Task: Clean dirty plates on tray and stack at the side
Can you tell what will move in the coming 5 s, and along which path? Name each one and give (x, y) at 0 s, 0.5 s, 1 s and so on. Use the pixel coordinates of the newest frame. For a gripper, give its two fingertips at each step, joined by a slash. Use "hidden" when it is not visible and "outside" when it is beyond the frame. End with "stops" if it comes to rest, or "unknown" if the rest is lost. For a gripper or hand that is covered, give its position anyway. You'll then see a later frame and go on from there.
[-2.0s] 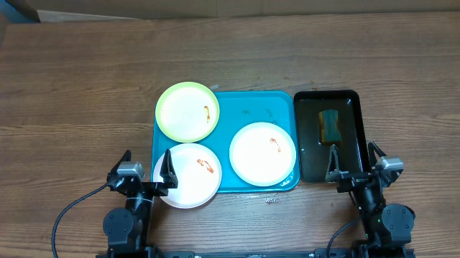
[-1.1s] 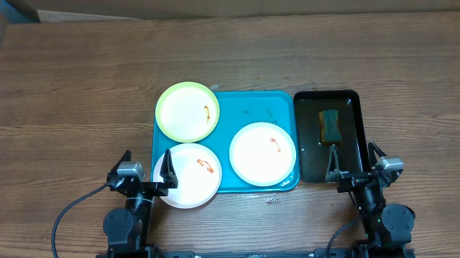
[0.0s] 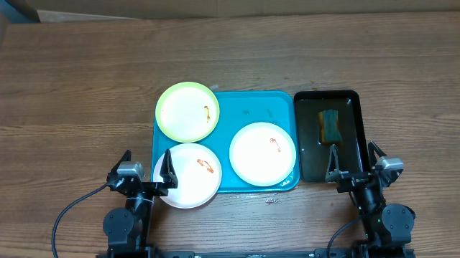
robot's right gripper: (334, 146)/(369, 144) (334, 146)/(369, 144) (334, 146)/(369, 144) (334, 146)/(369, 144) (335, 145)/(370, 144) (330, 150)/(362, 149) (338, 121)/(375, 128) (322, 118)/(342, 125) (320, 128)/(340, 134) (321, 125)/(342, 131) (329, 127)/(333, 128)

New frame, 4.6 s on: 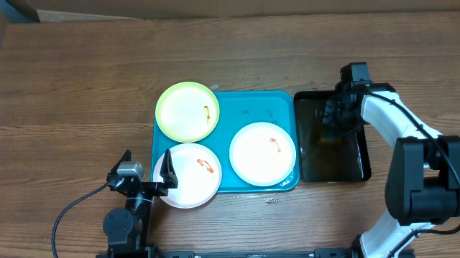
robot's left gripper: (131, 152)/(167, 151) (131, 152)/(167, 151) (131, 152)/(167, 151) (131, 152)/(167, 151) (131, 152)/(167, 151) (129, 152)/(166, 150) (119, 152)/(157, 148) (119, 134)/(160, 133) (182, 117)/(194, 109) (216, 143)/(231, 141) (225, 150)/(234, 150)

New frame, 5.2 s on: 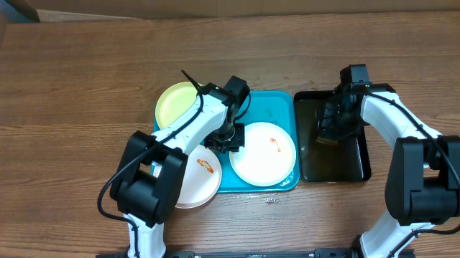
white plate: (262, 154) (262, 143) (260, 141) stops
robot's left gripper: (225, 152)/(233, 152) (229, 143)/(229, 143) (223, 141)/(229, 140) (225, 141)/(232, 140) stops
robot's right gripper: (321, 126)/(338, 131) (321, 126)/(338, 132) (321, 129)/(338, 133) (320, 131)/(341, 137) (325, 118)/(341, 123) (326, 119)/(340, 123) (323, 130)/(348, 137) (326, 139)/(336, 142) (320, 129)/(340, 135) (320, 129)/(335, 133) (321, 129)/(339, 134)

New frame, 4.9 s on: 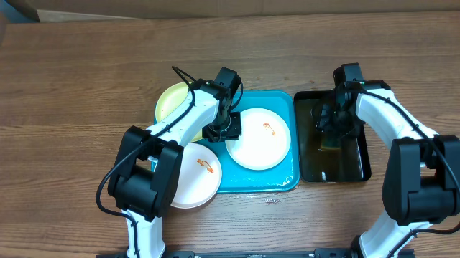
green and yellow sponge: (331, 134) (331, 134) (331, 134) (331, 132) (331, 126) (333, 122) (324, 117) (307, 115) (277, 118) (270, 122) (270, 124)
robot's left gripper: (224, 140)/(235, 139) (223, 140)/(235, 139) (223, 139)/(235, 138) (227, 139)/(231, 139) (230, 137)/(231, 137) (227, 136)/(227, 136) (221, 134)/(221, 134) stops
robot's right gripper: (321, 129)/(339, 134) (323, 134)/(337, 138) (330, 136)/(330, 136) (332, 131)/(332, 131) (330, 130)/(331, 130) (333, 122)/(333, 122) (336, 121)/(336, 121) (291, 114)/(291, 114) (277, 115)/(277, 115) (275, 122)/(275, 122) (273, 125)/(273, 125)

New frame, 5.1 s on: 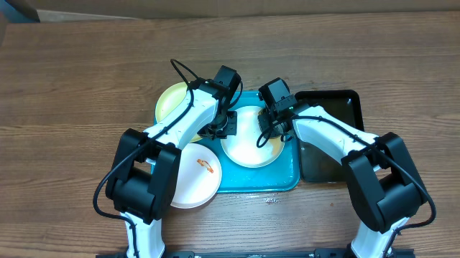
green and yellow sponge: (270, 124) (270, 125) (270, 125) (269, 125) (267, 125) (266, 126) (263, 129) (268, 123) (283, 120) (330, 124) (330, 125)
robot's right gripper: (273, 125)/(273, 125) (272, 127)/(276, 125) (270, 127)/(278, 125) (272, 124)/(272, 124) (270, 127)/(270, 127) (268, 128)/(268, 128) (264, 132)/(264, 132) (251, 143)/(251, 143) (288, 118)/(288, 118) (329, 125)/(329, 125) (321, 129)/(335, 132)

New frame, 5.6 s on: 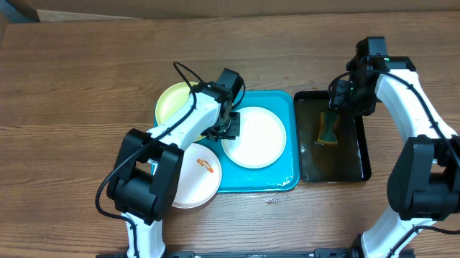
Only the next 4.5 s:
white plate: (254, 138) (257, 135) (253, 110) (279, 96) (305, 105) (331, 114) (336, 117) (302, 114) (220, 107) (137, 100)
robot's left gripper: (220, 135)/(230, 135) (227, 139)/(227, 139) (218, 106)/(218, 106) (254, 90)/(254, 90) (286, 90)/(287, 90) (314, 100)/(314, 100) (316, 98)/(316, 98) (298, 107)/(298, 107) (180, 71)/(180, 71) (79, 106)/(79, 106)
robot's right gripper: (331, 105)/(349, 110) (350, 101)/(368, 109) (371, 97)/(393, 111) (383, 88)/(414, 105) (394, 88)/(424, 109) stops

